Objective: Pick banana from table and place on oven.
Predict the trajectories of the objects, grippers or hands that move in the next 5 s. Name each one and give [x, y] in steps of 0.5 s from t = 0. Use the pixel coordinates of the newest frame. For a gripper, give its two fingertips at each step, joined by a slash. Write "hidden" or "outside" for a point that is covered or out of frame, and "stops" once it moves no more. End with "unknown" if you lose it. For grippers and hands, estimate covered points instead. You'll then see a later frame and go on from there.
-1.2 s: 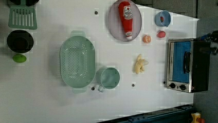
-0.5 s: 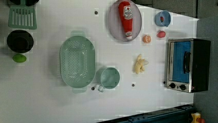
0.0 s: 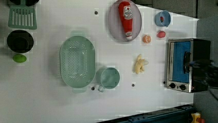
peeled plush banana: [140, 64] [140, 64] [140, 64] [140, 64] [140, 64] [148, 61] [169, 58] [201, 56] [210, 55] [212, 61] [210, 65]
black robot gripper: [185, 64]/[194, 78] [155, 63]/[164, 74] [148, 64]/[156, 73] [141, 65]/[148, 72] [135, 65]/[141, 70] [144, 62]/[149, 66] [165, 59]/[171, 64] [196, 56]/[203, 61] [206, 55]/[212, 61] [208, 60]/[214, 66] [208, 64]/[213, 70]

